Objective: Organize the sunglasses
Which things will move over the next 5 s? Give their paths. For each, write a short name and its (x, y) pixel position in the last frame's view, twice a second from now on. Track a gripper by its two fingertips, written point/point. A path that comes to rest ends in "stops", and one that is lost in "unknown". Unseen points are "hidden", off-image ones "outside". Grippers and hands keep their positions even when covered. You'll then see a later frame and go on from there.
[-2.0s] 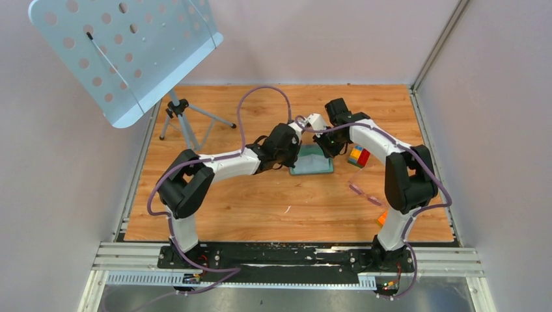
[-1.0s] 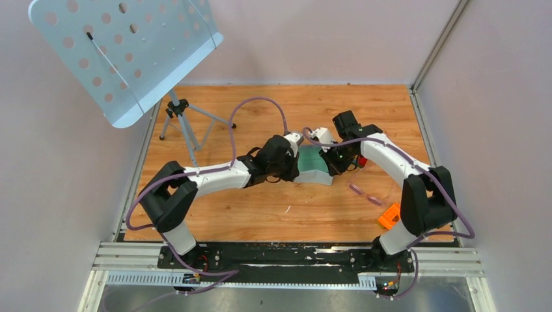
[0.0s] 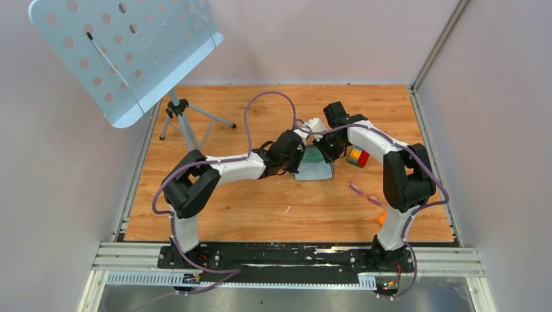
robot's left gripper: (299, 164)/(299, 164) (298, 162)/(298, 162) (297, 162)/(297, 162) (297, 161)/(297, 161) (296, 160)/(296, 160) (295, 159)/(296, 159) (293, 159)/(297, 161) (291, 161)/(296, 163) (287, 171)/(294, 174) (283, 182)/(290, 187) (282, 183)/(288, 188)
robot's right gripper: (326, 162)/(326, 162) (325, 160)/(325, 160) (326, 159)/(326, 159) (326, 159)/(326, 159) (326, 159)/(326, 159) (326, 156)/(326, 156) (326, 156)/(327, 155) (329, 160)/(331, 158) (353, 184)/(359, 177) (367, 201)/(373, 194) (363, 198)/(367, 194)

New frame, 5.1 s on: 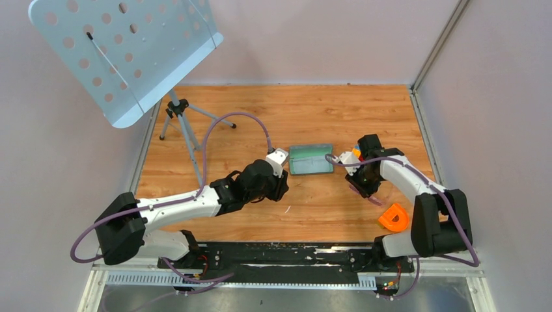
pink sunglasses: (366, 193) (367, 192) (356, 193) (344, 195) (342, 197) (341, 198) (337, 192) (333, 185) (331, 180) (329, 176) (328, 175)
robot's left gripper: (282, 183)/(288, 188) (281, 183)/(288, 187) (301, 161)/(310, 166) (321, 165)/(328, 170) (329, 172)/(336, 177) (335, 177)/(340, 181) (344, 179)/(347, 180) (315, 150)/(324, 152) (318, 172)/(326, 171) (330, 170)/(335, 170) (313, 166)/(319, 166)
robot's right gripper: (363, 196)/(365, 194) (366, 192)/(366, 192) (351, 194)/(351, 194) (342, 195)/(342, 195) (340, 197)/(340, 197) (341, 197)/(341, 197) (335, 188)/(335, 188) (336, 187)/(336, 187) (333, 181)/(333, 181) (331, 178)/(331, 178) (331, 177)/(331, 177)

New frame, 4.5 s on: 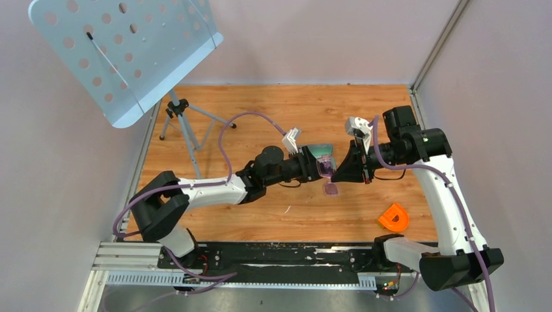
pink sunglasses: (329, 176) (328, 175) (327, 175) (326, 175) (326, 176) (323, 188) (319, 210) (324, 219) stops
robot's left gripper: (329, 172)/(334, 171) (312, 167)/(319, 167) (329, 170)/(334, 170) (336, 163)/(338, 164) (308, 161)/(317, 163) (272, 171)/(282, 185) (299, 194)/(295, 217) (313, 201)/(305, 222) (313, 205)/(304, 224) (311, 206)/(304, 219) (310, 206)/(303, 218)
robot's right gripper: (331, 178)/(331, 178) (331, 177)/(331, 177) (329, 177)/(329, 177) (328, 176)/(328, 176) (329, 177)/(329, 177) (325, 187)/(325, 187) (317, 208)/(317, 208) (316, 214)/(316, 214) (316, 215)/(316, 215) stops

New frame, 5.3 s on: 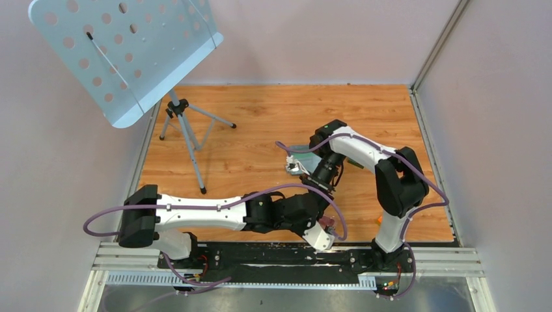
pink sunglasses: (323, 221) (317, 214) hidden hidden hidden hidden (312, 165) stops
robot's left gripper: (308, 204)/(302, 217) (299, 200)/(296, 214) (303, 169)/(304, 182) (304, 163)/(306, 175) (302, 163)/(305, 175) (306, 156)/(308, 167) (303, 160)/(304, 172) stops
robot's right gripper: (316, 217)/(314, 213) (322, 174)/(322, 167) (364, 152)/(367, 148) (361, 160)/(364, 156) (361, 161)/(363, 157) (360, 162)/(362, 158) stops

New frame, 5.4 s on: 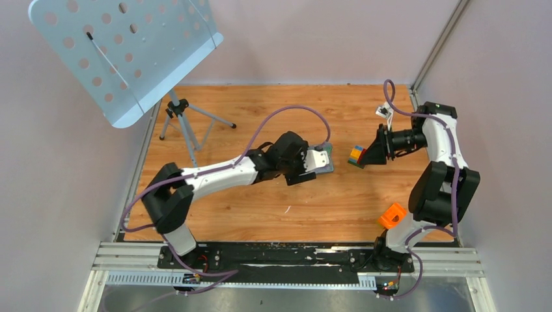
robot's left gripper: (298, 157)/(303, 176) (270, 170)/(288, 177) (284, 188)/(294, 185) (297, 180)/(297, 178) (297, 181)/(297, 181) (305, 173)/(305, 173) (302, 181)/(302, 181) (303, 178)/(303, 178) (303, 177)/(303, 177) (297, 183)/(297, 183) (257, 164)/(270, 168)
robot's right gripper: (359, 162)/(361, 157) (330, 151)/(331, 142) (319, 148)/(319, 140) (318, 147)/(317, 142) (317, 147)/(317, 143) (315, 146)/(315, 141) (312, 145)/(312, 141) (313, 151)/(313, 148) (316, 167)/(316, 165) (323, 153)/(324, 149) (342, 162)/(359, 146)

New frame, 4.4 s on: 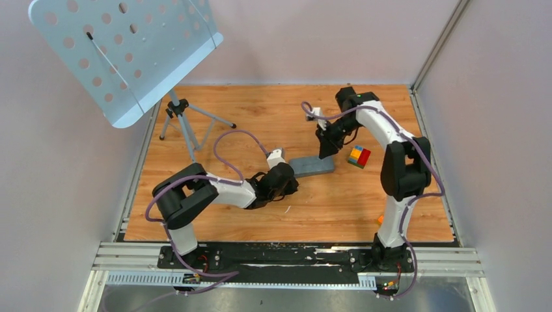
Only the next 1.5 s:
robot's left gripper: (298, 183)/(298, 183) (265, 166)/(275, 169) (229, 157)/(256, 163) (236, 167)/(258, 182)
robot's right gripper: (320, 158)/(321, 155) (341, 162)/(357, 146) (350, 158)/(373, 148) (348, 161)/(370, 152)

